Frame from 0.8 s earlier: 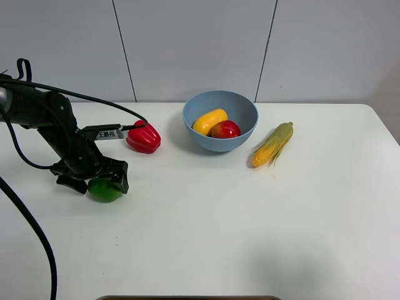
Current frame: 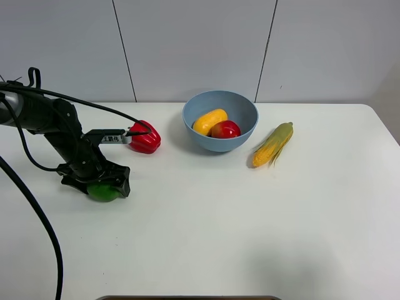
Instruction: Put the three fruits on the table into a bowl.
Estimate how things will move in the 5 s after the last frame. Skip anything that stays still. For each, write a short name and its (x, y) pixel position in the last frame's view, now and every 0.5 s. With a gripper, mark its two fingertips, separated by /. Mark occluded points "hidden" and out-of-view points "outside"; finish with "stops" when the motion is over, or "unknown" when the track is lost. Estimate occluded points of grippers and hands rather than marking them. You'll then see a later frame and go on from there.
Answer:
green lime: (104, 189) (101, 189) (101, 189) (101, 192) (102, 179) (108, 142) (136, 93) (169, 82) (196, 94) (200, 105) (202, 112)
black robot gripper: (87, 194)/(126, 197) (86, 194)/(123, 197) (86, 194)/(123, 197) (86, 196)/(123, 200) (87, 183)/(126, 187) (92, 147)/(132, 151) (119, 96)/(160, 101) (154, 85)/(192, 89) (183, 98)/(218, 100) (187, 108)/(222, 111) (185, 109)/(222, 112)

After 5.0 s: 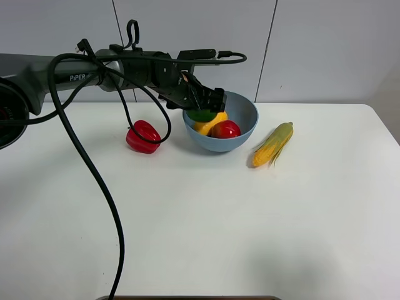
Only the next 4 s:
green lime: (201, 111) (207, 127) (209, 134) stops
yellow mango: (210, 123) (214, 116) (216, 112) stops
red apple: (226, 133) (233, 127) (236, 124) stops
black robot gripper: (186, 109)/(223, 112) (176, 104)/(214, 110) (137, 94)/(179, 103) (74, 91)/(120, 102) (18, 127)/(52, 140) outside outside outside outside

